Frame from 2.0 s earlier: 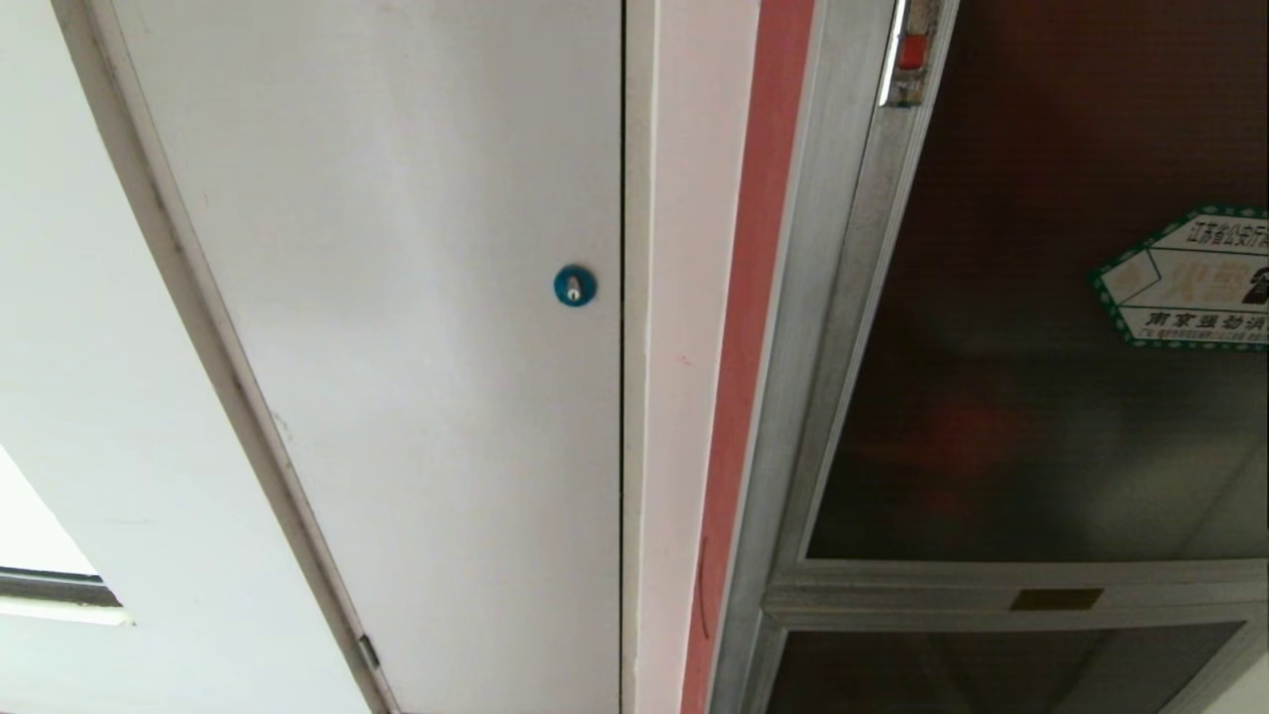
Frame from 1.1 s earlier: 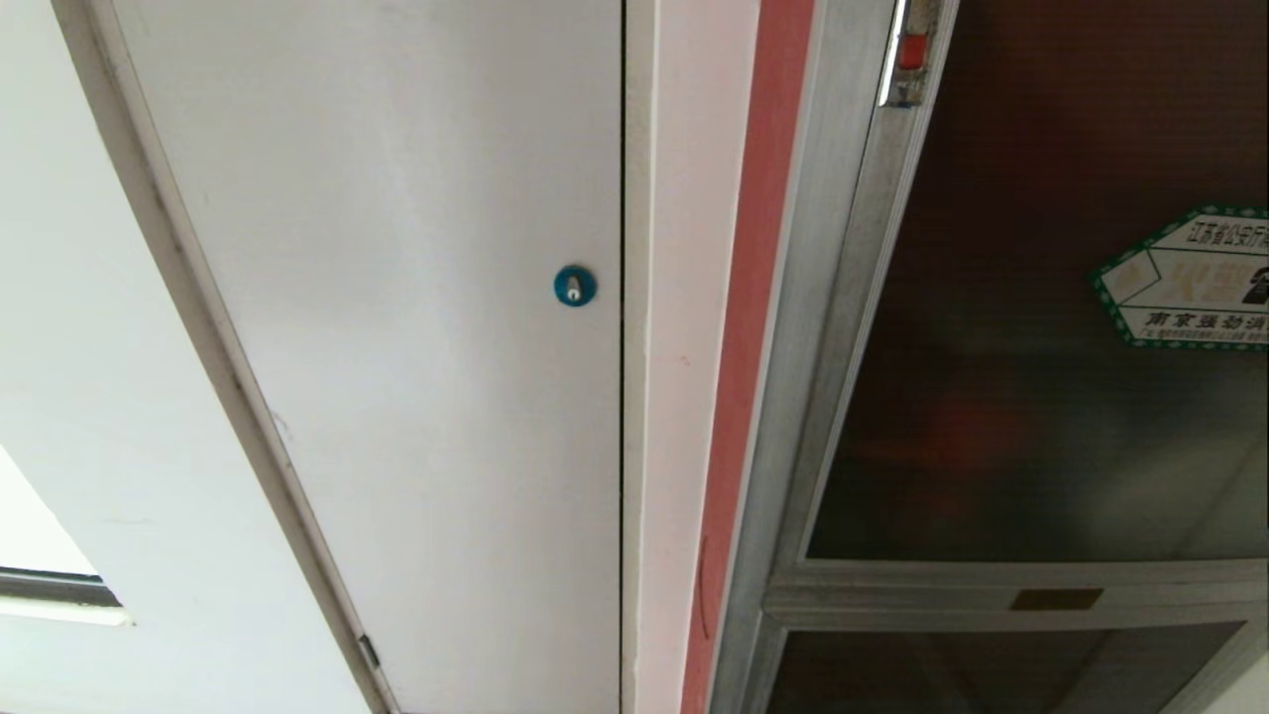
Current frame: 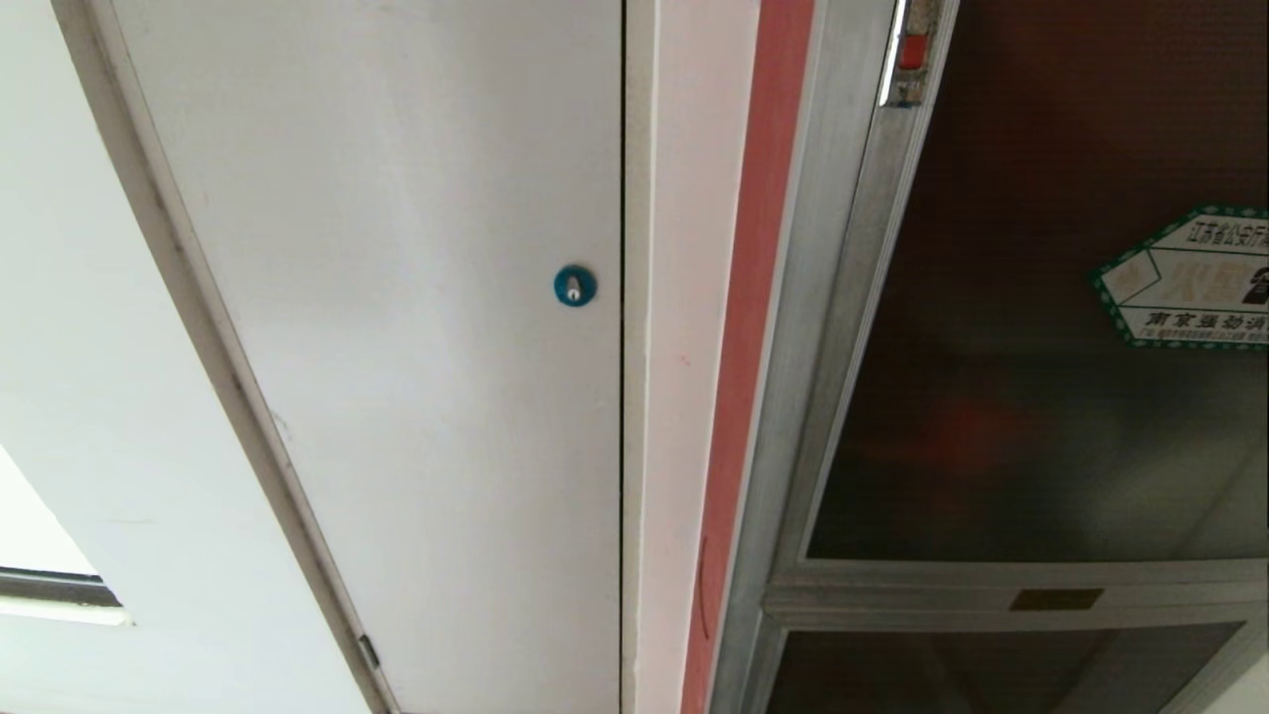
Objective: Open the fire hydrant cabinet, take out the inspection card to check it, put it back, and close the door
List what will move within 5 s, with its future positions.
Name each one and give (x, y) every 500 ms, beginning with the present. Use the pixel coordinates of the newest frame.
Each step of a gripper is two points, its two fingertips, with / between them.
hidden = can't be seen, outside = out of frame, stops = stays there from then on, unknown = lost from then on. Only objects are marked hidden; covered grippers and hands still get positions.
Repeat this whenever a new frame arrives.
robot's right gripper: outside outside (1065, 71)/(1065, 71) (973, 23)/(975, 24) (940, 54)/(941, 55) (932, 53)/(934, 54) (927, 72)/(929, 73) (926, 75)/(928, 76) (926, 75)/(928, 76) (936, 70)/(938, 71) (959, 39)/(961, 40)

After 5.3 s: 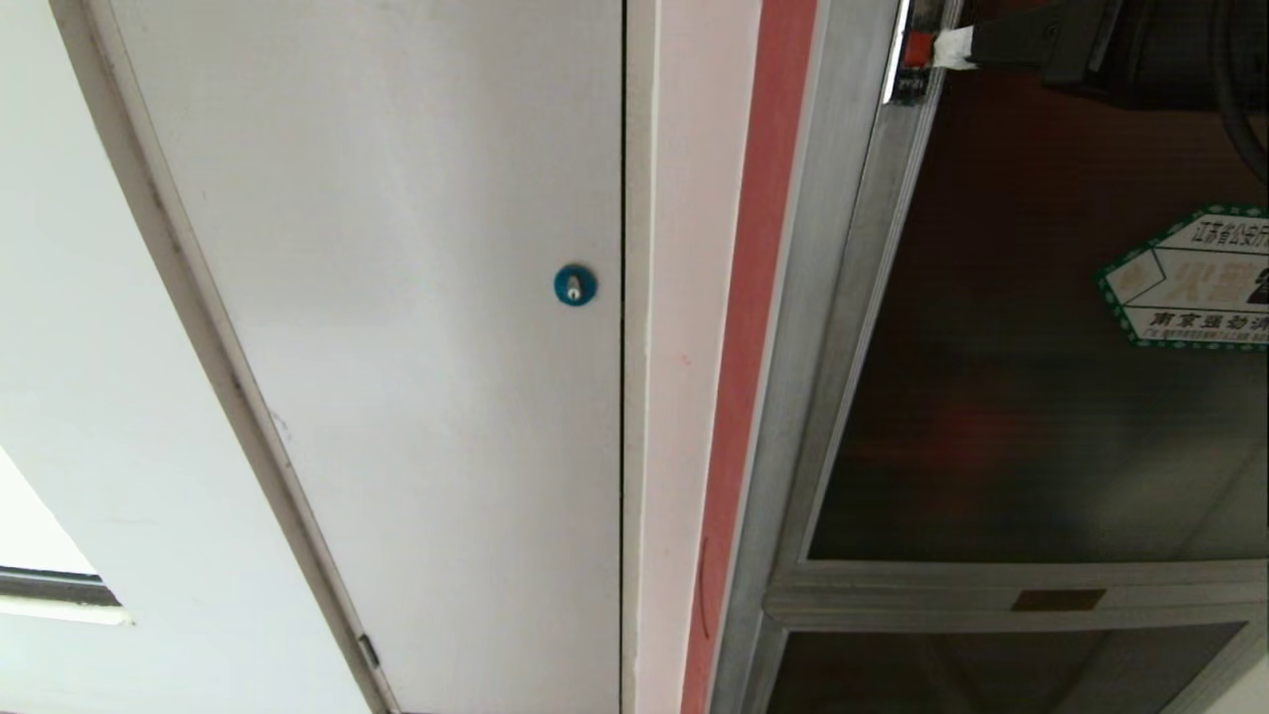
robot's right gripper: (959, 44)/(961, 45) (966, 36)/(967, 37) (950, 24)/(951, 25) (933, 44)/(935, 45) (920, 57)/(922, 58) (923, 72)/(924, 73) (970, 86)/(971, 87) (991, 69)/(994, 69) (987, 37)/(1010, 37) outside outside

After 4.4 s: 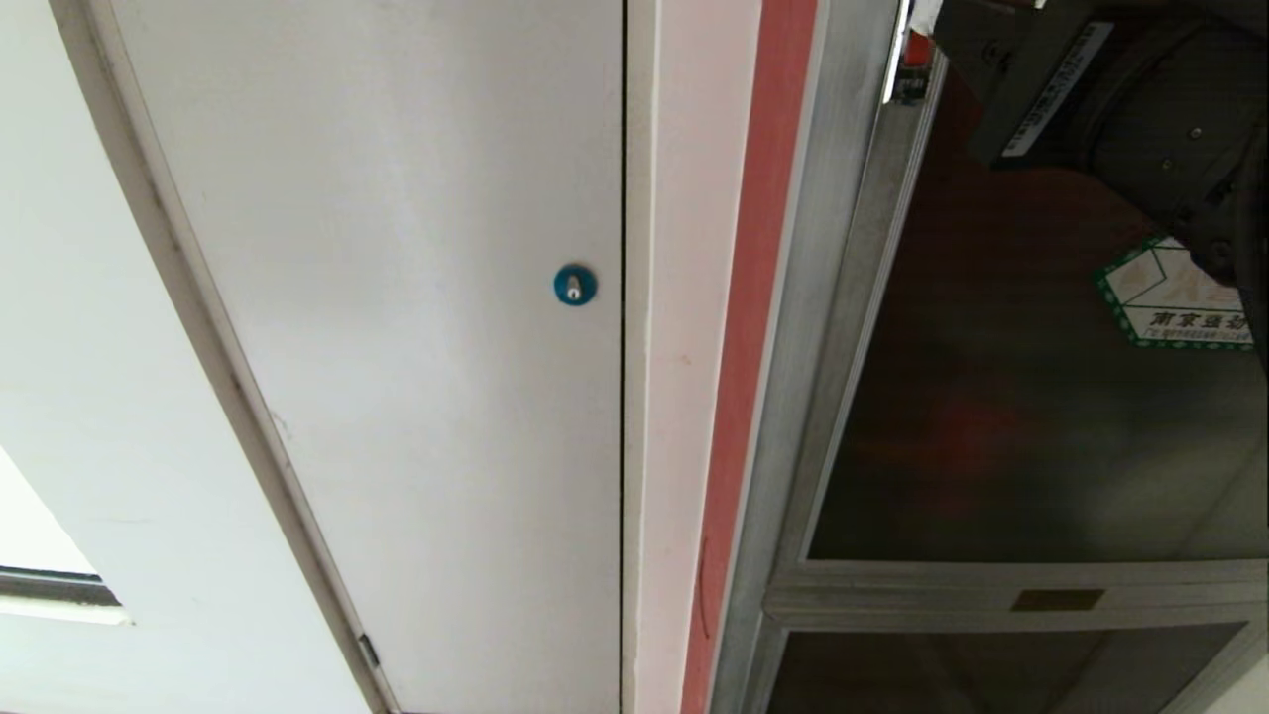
aluminium-framed hydrant cabinet door: (1047, 321) (1047, 321) (1047, 321) (1047, 321) (1047, 321) (1052, 325) (1060, 331) (1070, 337) (1083, 344) stops
robot's right gripper: outside outside outside outside (963, 7)/(974, 6) (968, 4)/(979, 3) outside outside outside outside (1047, 0)/outside

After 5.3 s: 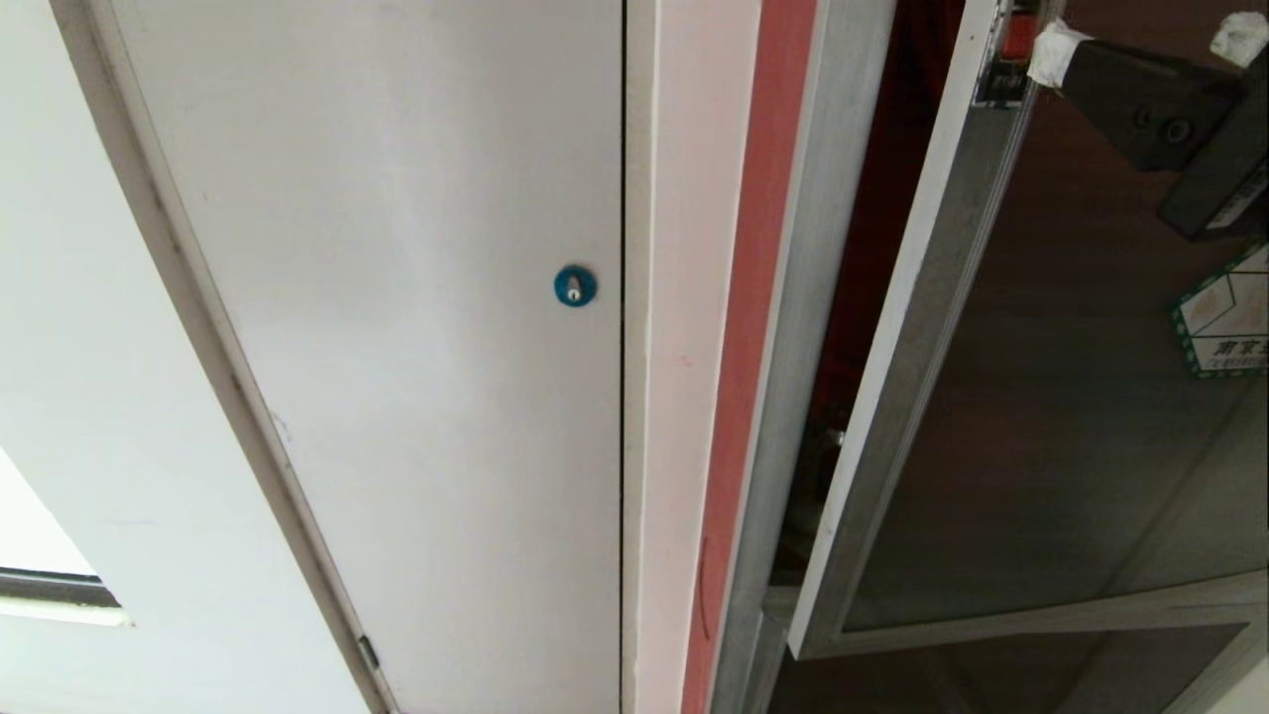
robot's right gripper: (1063, 37)/(1250, 23) (1232, 92)/outside outside outside outside outside outside outside stops

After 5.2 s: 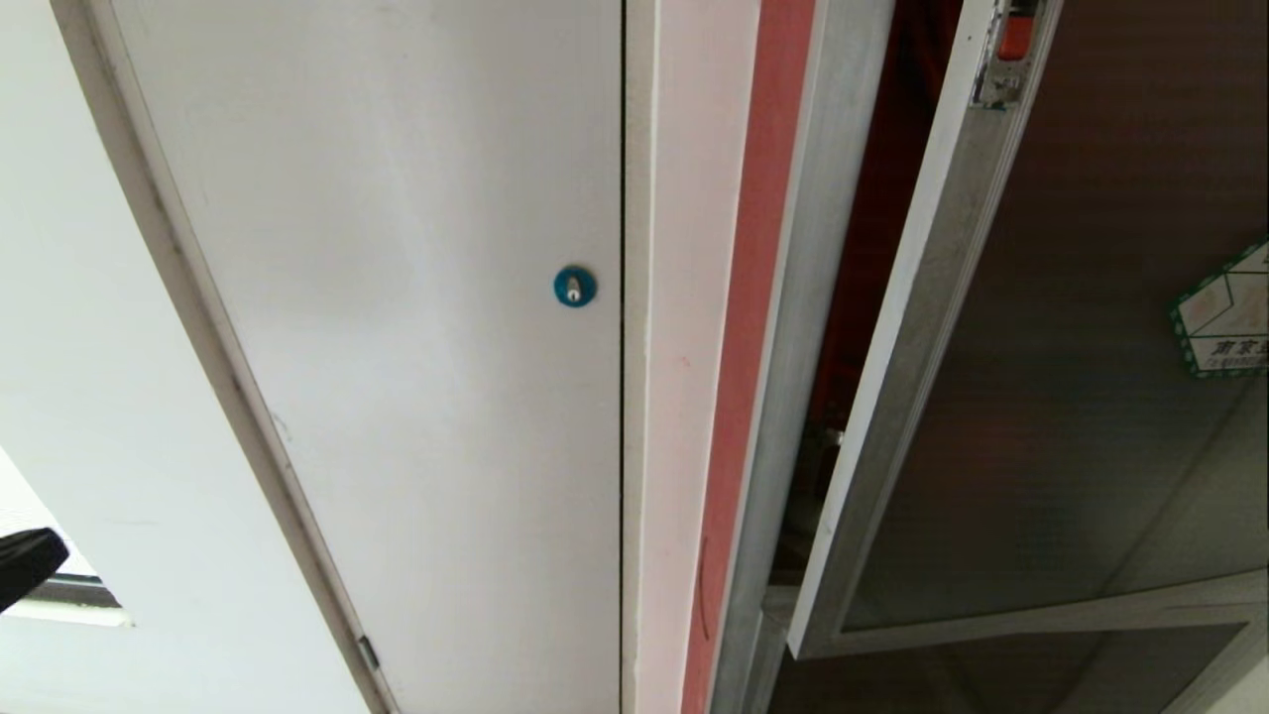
aluminium-framed hydrant cabinet door: (1085, 347) (1085, 347) (1085, 347) (1085, 347) (1085, 347) (1085, 347) (1087, 350) (1104, 376) (1139, 449) (1170, 512) hidden
robot's left gripper: (15, 498)/(18, 501) (411, 348)/(412, 349) (645, 318)/(648, 319) (734, 362)/(737, 364) (768, 364)/(772, 365) (812, 365)/(816, 367) (843, 377)/(847, 379) (888, 412)/(893, 414) (951, 473)/(957, 477) (1049, 548)/(1057, 554) (1161, 638)/(1171, 645)

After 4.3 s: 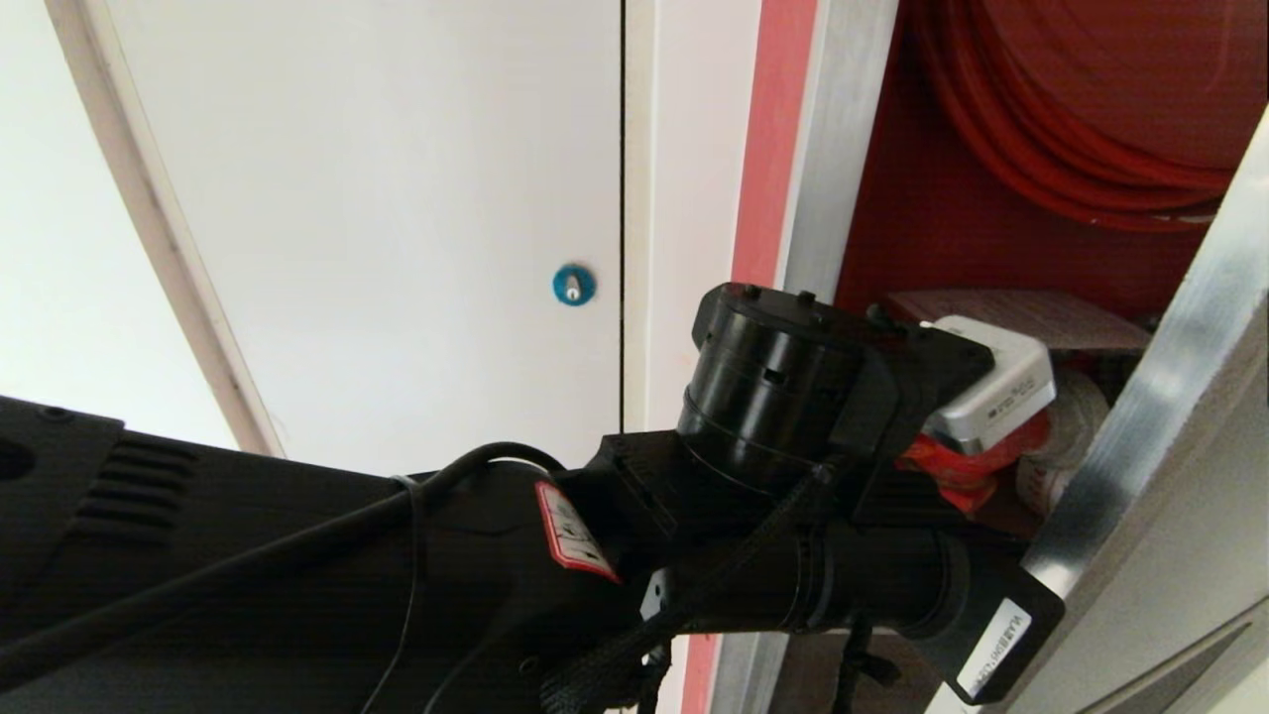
robot's left gripper: (1015, 514)/(1022, 519) (1135, 613)/(1144, 620) (1218, 683)/(1229, 692) (1181, 657)/(1191, 665) (832, 471)/(837, 474) (541, 410)/(544, 411) (295, 375)/(299, 376) outside outside outside outside

